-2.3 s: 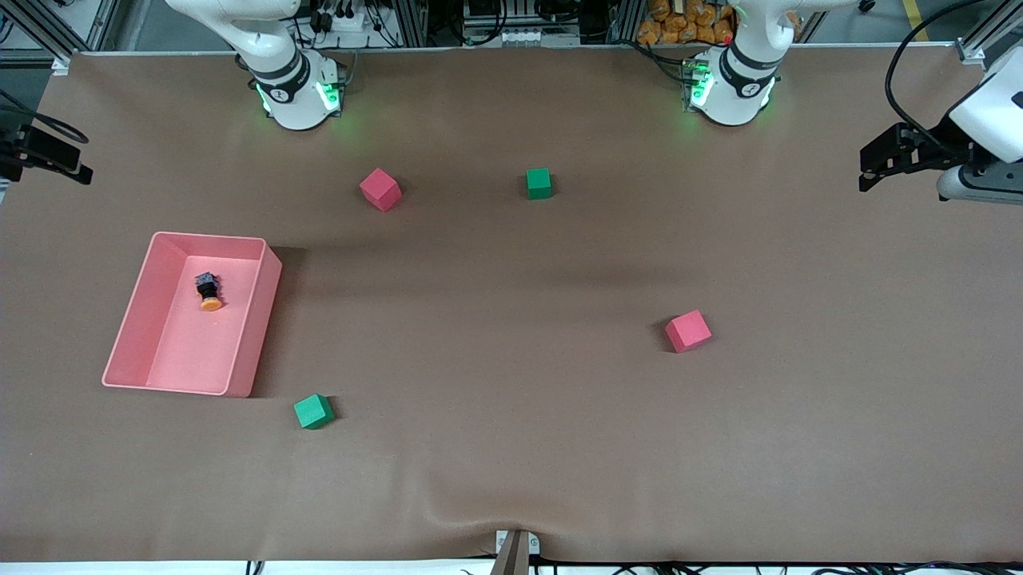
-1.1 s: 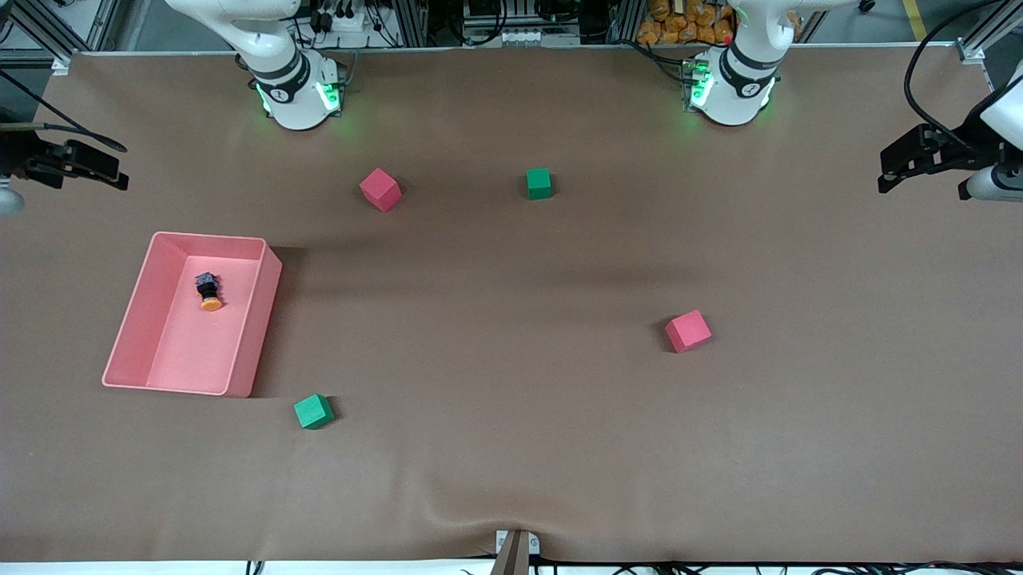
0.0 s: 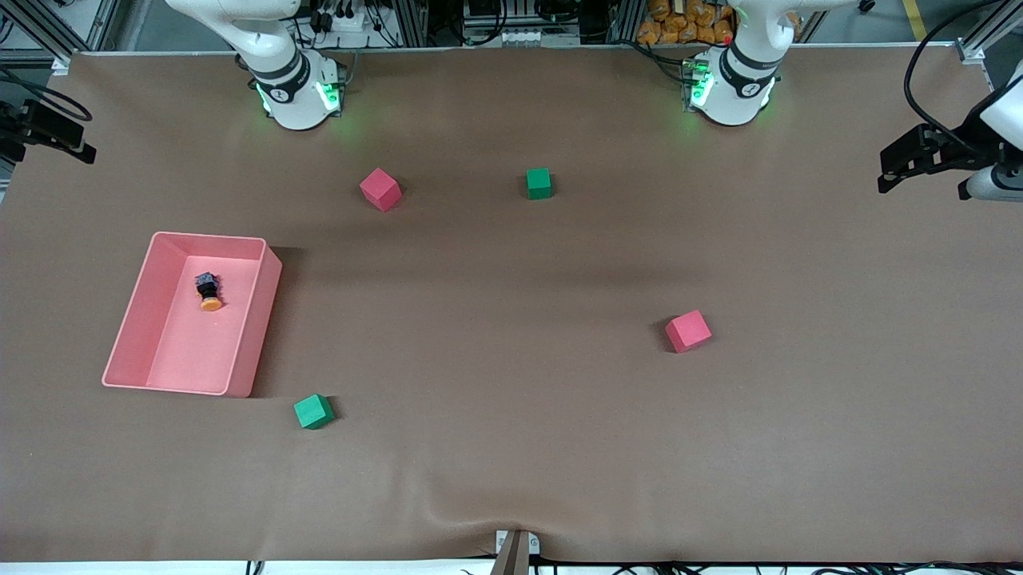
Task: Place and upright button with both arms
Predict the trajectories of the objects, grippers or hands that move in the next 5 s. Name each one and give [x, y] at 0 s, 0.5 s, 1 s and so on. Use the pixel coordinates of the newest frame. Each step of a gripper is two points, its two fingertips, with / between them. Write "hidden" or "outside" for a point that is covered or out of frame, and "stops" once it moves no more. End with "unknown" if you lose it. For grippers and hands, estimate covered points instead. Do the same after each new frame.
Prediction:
robot's right gripper: [27, 156]/[92, 157] [26, 156]/[91, 158] [27, 157]/[91, 159] [28, 158]/[92, 160] [78, 218]/[133, 221] [141, 266]/[187, 264] [149, 287]/[194, 274] [158, 302]/[201, 288] stops

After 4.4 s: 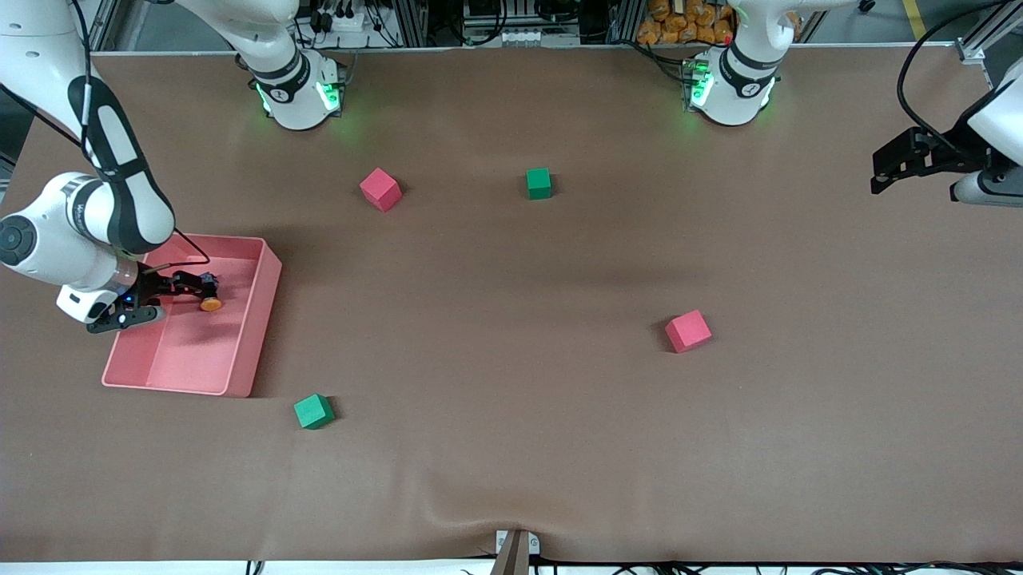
black push button with orange cap: [208, 291] [208, 291] [208, 291] [206, 291] [205, 291] [205, 291] [205, 291] [205, 291] [197, 299] [185, 314] [261, 331]
robot's right gripper: [160, 303]/[200, 293] [159, 303]/[200, 294] [159, 303]/[200, 294] [178, 292]/[216, 283] [181, 289]/[219, 281] [185, 287]/[221, 278] [200, 284]/[217, 280] [201, 283]/[217, 280] [197, 294]/[214, 290] [174, 306]/[192, 298] [234, 327]/[254, 320]

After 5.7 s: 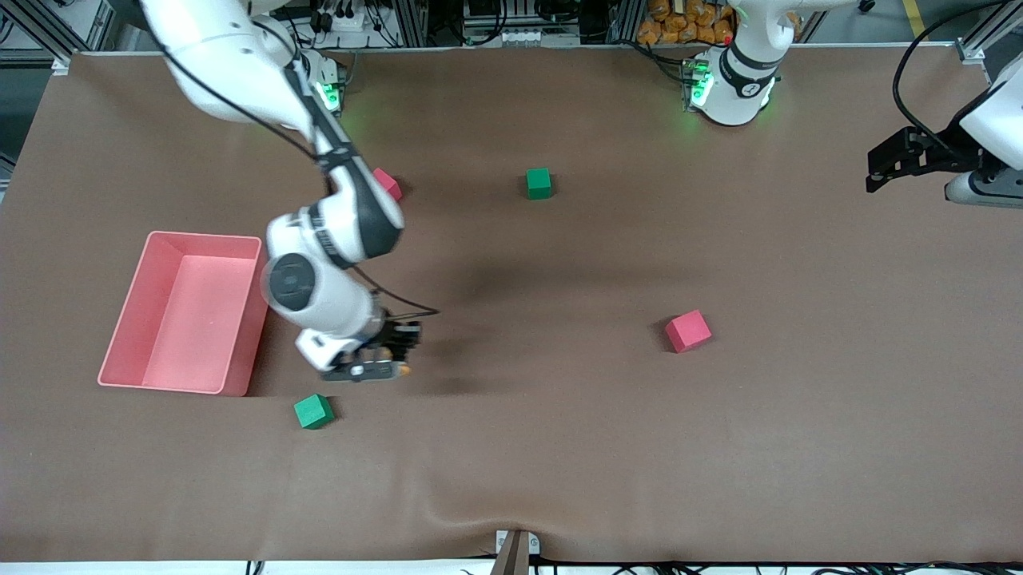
black push button with orange cap: [396, 356] [470, 330] [493, 321] [499, 323] [499, 323] [499, 323] [499, 323] [499, 323] [499, 323] [499, 323] hidden
robot's left gripper: [871, 188]/[944, 194] [869, 187]/[941, 194] [869, 187]/[941, 194] [868, 188]/[940, 194] [825, 204]/[889, 214] [722, 232]/[782, 236] [653, 271]/[709, 272] [586, 292]/[637, 290] [538, 305]/[586, 301] [515, 316]/[561, 313] [482, 320]/[525, 318]
robot's right gripper: [393, 344]/[413, 343] [466, 322]/[485, 320] [488, 315]/[506, 314] [478, 323]/[512, 322] [397, 332]/[446, 332] [296, 298]/[351, 298] [185, 254]/[240, 259] [36, 197]/[89, 204] outside/[56, 191] outside/[44, 176] [41, 181]/[108, 176]

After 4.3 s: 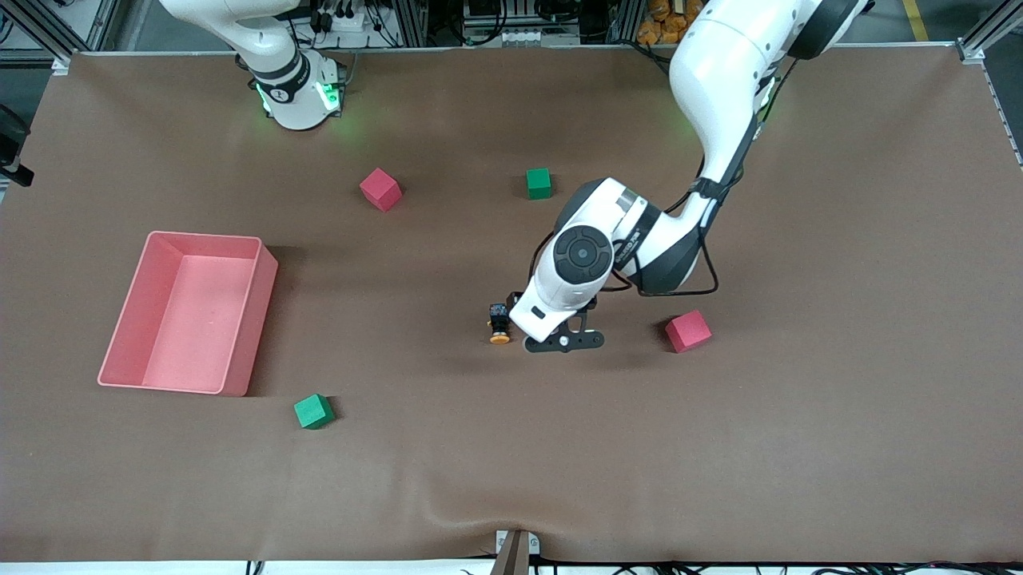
robot's left gripper: [523, 311]/[570, 307] [495, 319]/[539, 317] [476, 326]/[519, 324] [474, 325]/[515, 324] [480, 323]/[513, 322] [483, 321]/[514, 320] [483, 318]/[511, 317] [487, 318]/[505, 318] [479, 320]/[497, 320] [477, 321]/[497, 317] [469, 302]/[487, 295]
robot's right gripper: outside/[29, 182] [16, 183]/[85, 177] [29, 178]/[96, 175] [26, 181]/[96, 177] [50, 202]/[115, 198] [45, 205]/[109, 203] [36, 192]/[100, 196] [53, 192]/[118, 193] [59, 192]/[123, 193] [72, 190]/[134, 190] [48, 192]/[111, 194]

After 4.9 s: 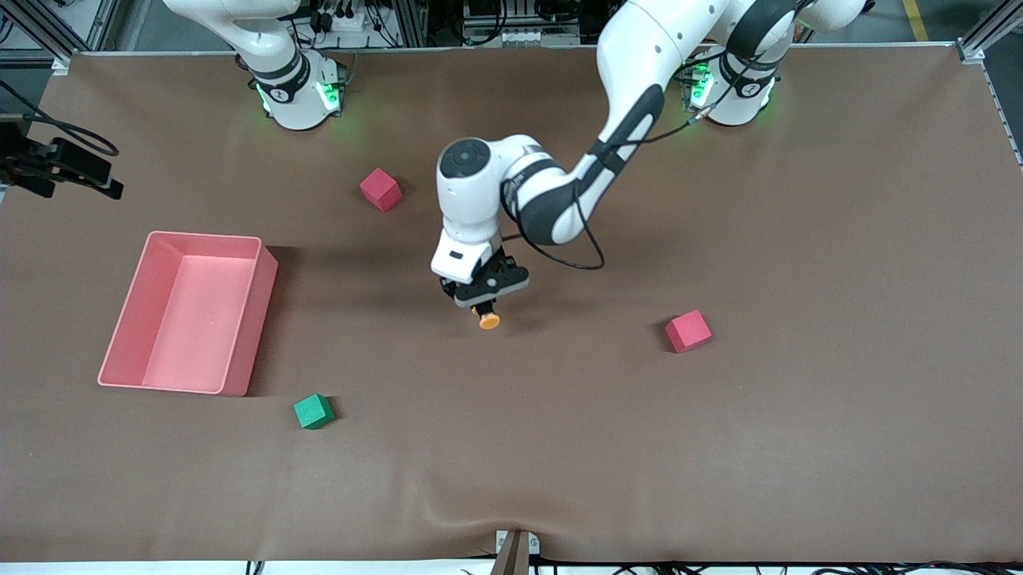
black push button with orange cap: [486, 315] [497, 286] [507, 260] [508, 249] [507, 245] [512, 250] stops
robot's left gripper: [471, 305]/[490, 299] [476, 287]/[494, 278] [494, 261]/[509, 249] [499, 256]/[513, 245] [498, 251]/[512, 242] [503, 257]/[518, 248] [507, 259]/[521, 251] [510, 261]/[524, 252] [504, 262]/[527, 248] [488, 254]/[521, 235] [465, 220]/[499, 201]
robot's right gripper: [56, 192]/[118, 193] [57, 190]/[119, 199] [81, 193]/[145, 198] stops

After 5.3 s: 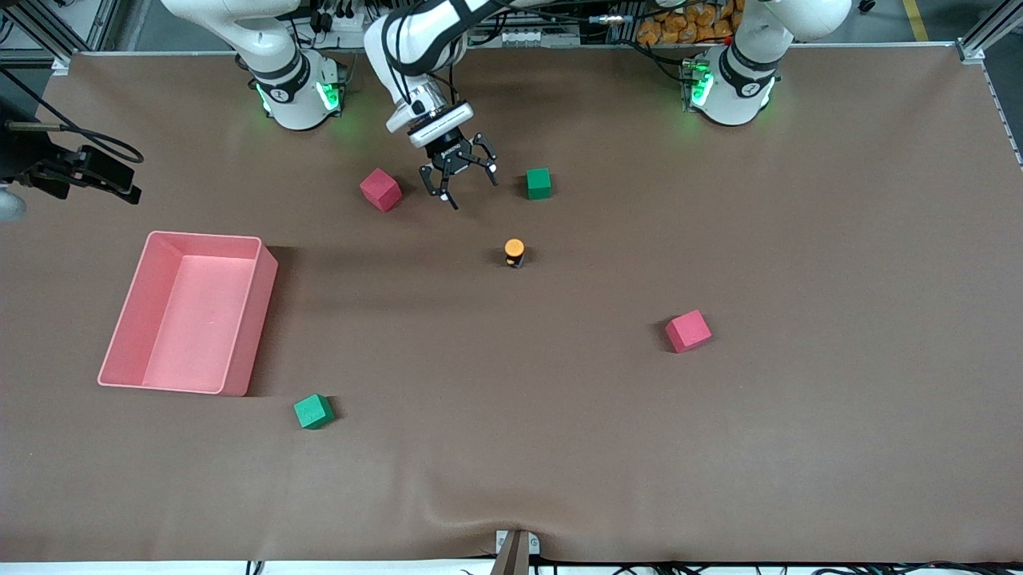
robot's left gripper: [459, 210]/[495, 188] [474, 227]/[514, 201] [506, 237]/[556, 212] [574, 275]/[631, 252] [652, 306]/[715, 293] [768, 305]/[835, 303] [832, 249]/[901, 246] [863, 183]/[933, 182] [909, 195]/[986, 198] [897, 205]/[972, 209] [892, 206]/[965, 210]
robot's right gripper: [70, 193]/[136, 197] [57, 195]/[124, 196] stops

